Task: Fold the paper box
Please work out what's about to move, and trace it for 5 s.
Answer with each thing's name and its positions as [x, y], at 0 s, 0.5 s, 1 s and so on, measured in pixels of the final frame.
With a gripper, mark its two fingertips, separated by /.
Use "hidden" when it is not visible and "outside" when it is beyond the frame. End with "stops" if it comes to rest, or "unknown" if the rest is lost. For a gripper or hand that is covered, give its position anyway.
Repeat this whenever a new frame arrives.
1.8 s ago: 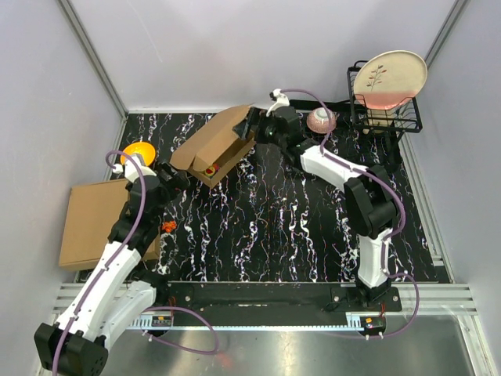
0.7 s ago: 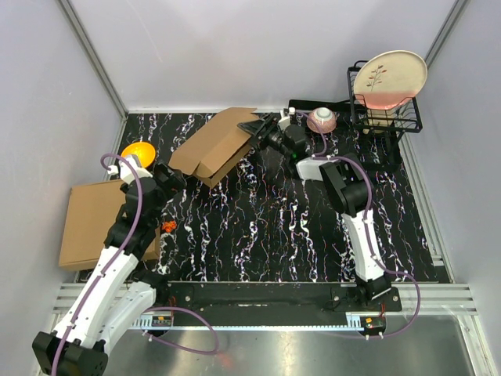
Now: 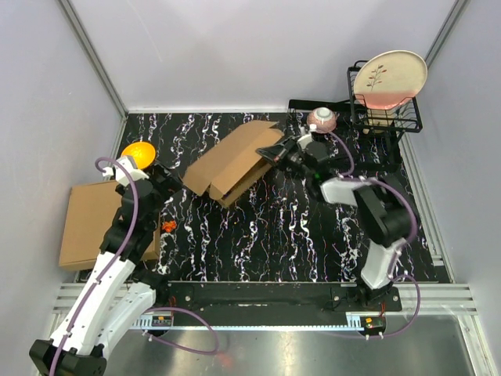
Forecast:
brown cardboard box: [233, 162] [274, 194] [274, 194] [274, 193] [272, 191] [272, 191] [276, 191] [277, 195] [264, 197] [259, 187] [258, 189]
colorful flower toy: hidden [270, 229] [266, 223] [261, 218] [259, 218] [259, 220] [263, 222] [259, 227] [245, 236] [233, 240] [231, 239]
robot's left gripper: [151, 185]/[174, 170] [154, 182]/[176, 168] [183, 209]/[201, 199] [196, 220]/[210, 214] [217, 228]/[236, 227] [222, 225]/[244, 223] [240, 212]/[251, 210] [242, 217]/[246, 216] [228, 223]/[232, 223] [213, 230]/[218, 230] [210, 232]/[216, 232]
robot's right gripper: [258, 150]/[258, 150] [282, 165]/[282, 165] [289, 186]/[289, 186] [291, 174]/[291, 174] [285, 163]/[285, 163] [285, 161]/[285, 161] [286, 161]/[286, 161] [285, 154]/[287, 163] [274, 138]/[282, 146] [272, 157]/[284, 163] [285, 145]/[306, 150]

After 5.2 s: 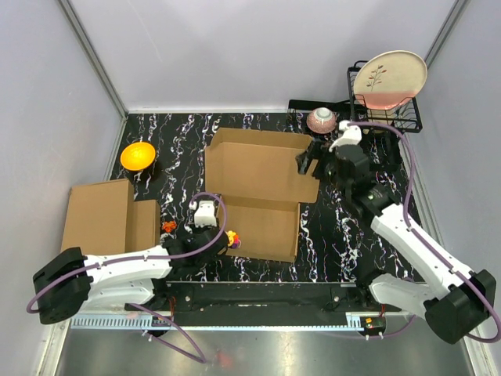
brown cardboard box: [258, 190] [258, 191] [258, 191] [253, 197] [250, 194] [249, 191] [248, 191] [249, 190] [252, 185] [254, 180] [254, 177]
colorful flower toy: [230, 239] [230, 239] [230, 239] [231, 239] [230, 238] [230, 238] [229, 237] [228, 234] [225, 227] [223, 220] [220, 215]
robot's left gripper: [211, 231]/[217, 231] [212, 230]/[218, 230] [211, 231]/[218, 231] [212, 231]/[218, 230] [212, 231]/[219, 231] [212, 231]/[219, 231] [212, 231]/[219, 231] [212, 232]/[219, 232] [212, 232]/[219, 232] [208, 221]/[227, 221] [180, 193]/[205, 187]
robot's right gripper: [298, 157]/[322, 160] [304, 178]/[328, 179] [302, 166]/[325, 167] [304, 163]/[313, 163] [298, 164]/[314, 164] [299, 163]/[299, 163] [291, 165]/[301, 165] [292, 165]/[300, 165] [293, 159]/[294, 159] [303, 160]/[303, 160] [305, 161]/[305, 161]

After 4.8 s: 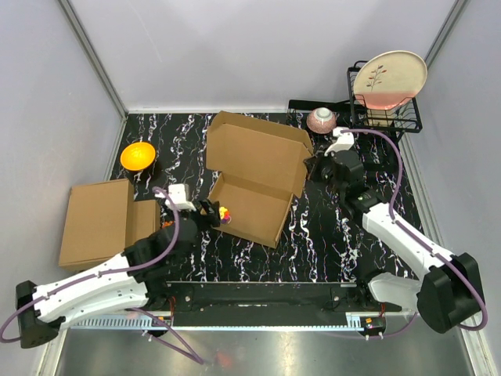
brown cardboard box: [256, 176] [250, 179] [248, 180] [247, 180] [246, 181] [245, 182] [248, 183] [260, 181] [260, 185] [261, 190] [261, 194]
colorful flower toy: [222, 215] [215, 217] [213, 218] [212, 219] [211, 220] [210, 222] [214, 224] [231, 227] [233, 229] stops
robot's left gripper: [194, 203]/[217, 201] [165, 169]/[187, 160] [179, 146]/[190, 145] [191, 137]/[197, 136] [193, 138]/[201, 138] [202, 136]/[208, 137] [209, 140]/[211, 141] [218, 145]/[218, 145] [216, 155]/[217, 155] [220, 157]/[221, 157] [219, 166]/[219, 166]
robot's right gripper: [306, 160]/[306, 160] [302, 162]/[302, 162] [300, 163]/[300, 163] [298, 164]/[298, 164] [298, 164]/[298, 164] [296, 166]/[296, 166] [298, 165]/[298, 165] [308, 158]/[308, 158] [305, 160]/[305, 160] [306, 163]/[306, 163] [305, 167]/[305, 167]

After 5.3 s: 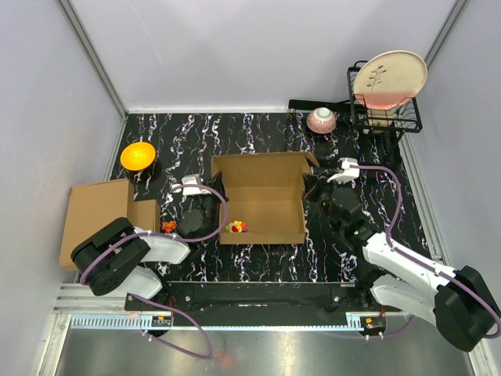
brown cardboard box: [261, 197] [261, 203] [260, 206] [260, 204] [259, 204] [258, 205] [259, 210] stops
colorful flower toy: [236, 228] [237, 213] [238, 200] hidden hidden hidden hidden hidden hidden hidden hidden
robot's left gripper: [219, 173]/[220, 173] [219, 184]/[220, 184] [218, 198]/[220, 198] [217, 203]/[219, 203] [213, 205]/[221, 205] [198, 222]/[209, 220] [182, 209]/[199, 203] [216, 211]/[234, 209] [224, 212]/[241, 209] [223, 213]/[239, 209] [191, 198]/[210, 186]
robot's right gripper: [304, 175]/[304, 175] [303, 182]/[303, 182] [296, 206]/[301, 206] [309, 207]/[323, 208] [288, 178]/[298, 177] [272, 202]/[277, 202] [270, 211]/[275, 210] [277, 217]/[282, 217] [288, 206]/[304, 206] [290, 218]/[301, 218] [297, 186]/[319, 190]

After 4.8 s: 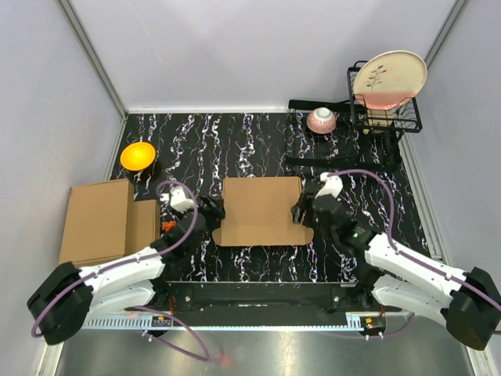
brown cardboard box: [262, 211] [262, 211] [261, 211] [257, 210] [251, 212] [252, 214] [250, 215] [249, 216] [248, 216] [248, 214] [247, 209]
robot's left gripper: [203, 207]/[221, 199] [204, 202]/[222, 191] [221, 198]/[231, 193] [228, 182]/[235, 180] [216, 174]/[234, 168] [218, 205]/[235, 200] [215, 206]/[232, 201] [206, 204]/[224, 197] [206, 208]/[224, 201] stops
robot's right gripper: [293, 208]/[311, 209] [292, 187]/[313, 193] [288, 195]/[301, 199] [291, 204]/[300, 208] [282, 218]/[299, 221] [283, 195]/[303, 197] [284, 202]/[302, 204] [294, 200]/[299, 200] [263, 185]/[267, 185] stops

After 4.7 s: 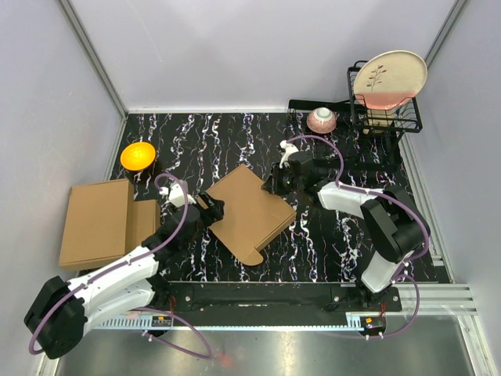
brown cardboard box: [248, 213] [246, 207] [252, 197] [254, 198] [252, 207] [247, 208] [257, 203] [258, 202] [257, 202] [247, 206] [239, 210]
robot's left gripper: [204, 208]/[222, 201] [201, 207]/[219, 200] [196, 206]/[214, 198] [185, 190]/[201, 181] [197, 207]/[212, 199] [204, 206]/[219, 198] [219, 201]/[235, 195] [213, 202]/[229, 195] [179, 198]/[194, 186] [183, 201]/[200, 190] [161, 204]/[176, 186]
robot's right gripper: [264, 187]/[267, 187] [267, 184]/[271, 184] [272, 182]/[276, 182] [274, 182]/[277, 182] [272, 198]/[275, 199] [269, 209]/[272, 210] [269, 210]/[273, 212] [277, 199]/[283, 200] [259, 163]/[262, 164] [244, 181]/[246, 183] [241, 196]/[242, 198]

